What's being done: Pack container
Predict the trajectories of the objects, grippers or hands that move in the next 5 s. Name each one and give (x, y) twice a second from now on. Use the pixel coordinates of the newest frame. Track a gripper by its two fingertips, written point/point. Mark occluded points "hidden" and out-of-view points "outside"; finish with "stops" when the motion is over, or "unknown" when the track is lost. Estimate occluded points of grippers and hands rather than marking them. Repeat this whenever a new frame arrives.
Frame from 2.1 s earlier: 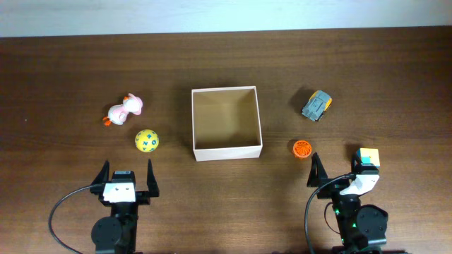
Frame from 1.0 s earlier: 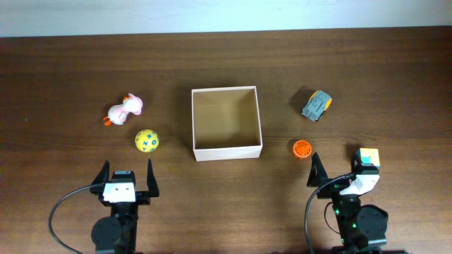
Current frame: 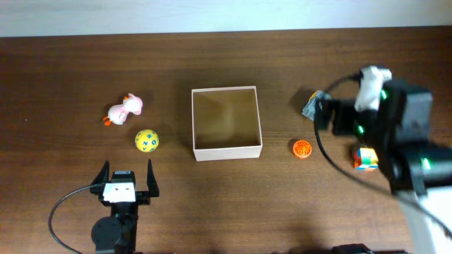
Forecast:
grey and yellow toy truck: (317, 105) (317, 105) (317, 105) (317, 105) (317, 105) (317, 105) (317, 105) (317, 105) (318, 106) (315, 99) (311, 89)
robot's right gripper: (315, 100)/(355, 99) (303, 86)/(336, 95) (297, 89)/(327, 99) (304, 93)/(332, 111) (305, 94)/(329, 114) (308, 91)/(332, 111) (308, 101)/(332, 120) (310, 101)/(330, 112) (315, 103)/(324, 109) (314, 103)/(325, 108) (307, 87)/(320, 90)

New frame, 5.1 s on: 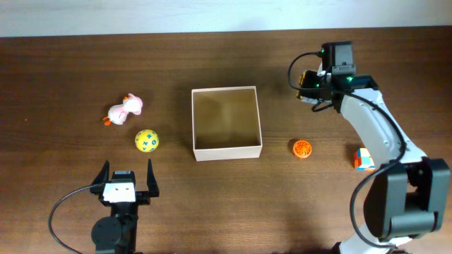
grey and yellow toy truck: (310, 87) (274, 94) (238, 102) (210, 108) (212, 109) (211, 110) (208, 116) (207, 122) (207, 124) (206, 130) (204, 136)
robot's right gripper: (304, 84)/(316, 86) (282, 78)/(293, 79) (225, 100)/(236, 96) (205, 110)/(218, 108) (209, 107)/(222, 106) (209, 108)/(222, 107) (202, 112)/(216, 111) (199, 114)/(219, 112) (213, 117)/(218, 116) (211, 141)/(212, 140) (206, 148)/(209, 147)

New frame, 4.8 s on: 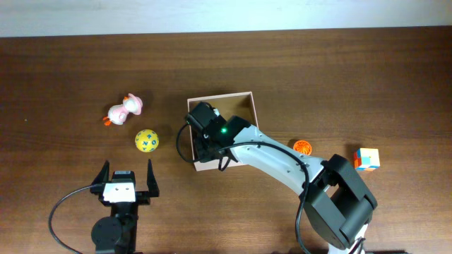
grey and yellow toy truck: (204, 135) (203, 136) (204, 136) (204, 134) (205, 130) (206, 126) (203, 127) stops
robot's right gripper: (208, 149)/(210, 149) (202, 140)/(205, 139) (214, 147)/(215, 146) (223, 135)/(224, 134) (224, 121)/(226, 120) (217, 122)/(219, 121) (209, 127)/(211, 126) (210, 122)/(212, 121) (219, 117)/(221, 116) (214, 118)/(215, 118) (208, 120)/(209, 120)

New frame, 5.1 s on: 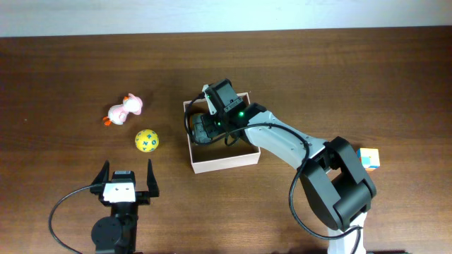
grey and yellow toy truck: (200, 128) (202, 128) (211, 128) (213, 127) (213, 127) (209, 127) (202, 125) stops
white open cardboard box: (222, 133) (223, 133) (234, 132) (235, 131) (234, 131) (230, 131) (222, 131) stops
robot's right gripper: (207, 121)/(209, 120) (227, 114)/(230, 113) (241, 110)/(243, 110) (233, 124)/(235, 124) (230, 138)/(231, 138) (219, 143)/(220, 142) (211, 133)/(213, 133) (216, 128)/(218, 128) (213, 110)/(225, 108) (236, 98)/(267, 94) (319, 101)/(351, 107)

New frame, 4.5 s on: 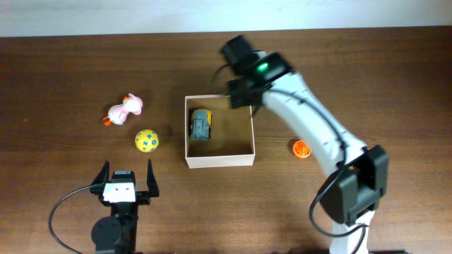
multicolored puzzle cube: hidden hidden (367, 159) (367, 159) (367, 159) (366, 159) (366, 158) (357, 152) (350, 144) stops
robot's right gripper: (243, 97)/(274, 94) (322, 101)/(354, 108) (354, 115)/(395, 129) (354, 149)/(388, 171) (360, 145)/(390, 167) (355, 148)/(385, 167) (351, 143)/(379, 162) (340, 140)/(367, 158) (324, 137)/(351, 151) (331, 152)/(361, 165) (340, 131)/(370, 146)

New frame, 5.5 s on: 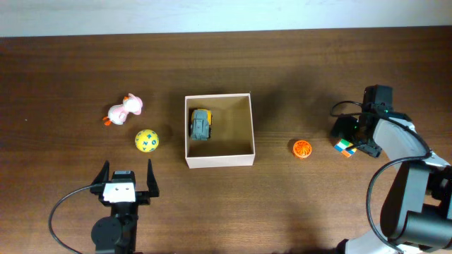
multicolored puzzle cube: (348, 144) (348, 144) (349, 144) (349, 143) (350, 143) (350, 143) (350, 143) (349, 143) (347, 143) (343, 126) (297, 99)
robot's right gripper: (338, 133)/(364, 146) (341, 134)/(361, 144) (343, 135)/(359, 143) (347, 126)/(362, 133) (345, 118)/(366, 124) (338, 134)/(362, 138) (335, 139)/(358, 144) (338, 140)/(354, 143) (336, 138)/(351, 142) (332, 120)/(346, 124) (285, 95)/(299, 95)

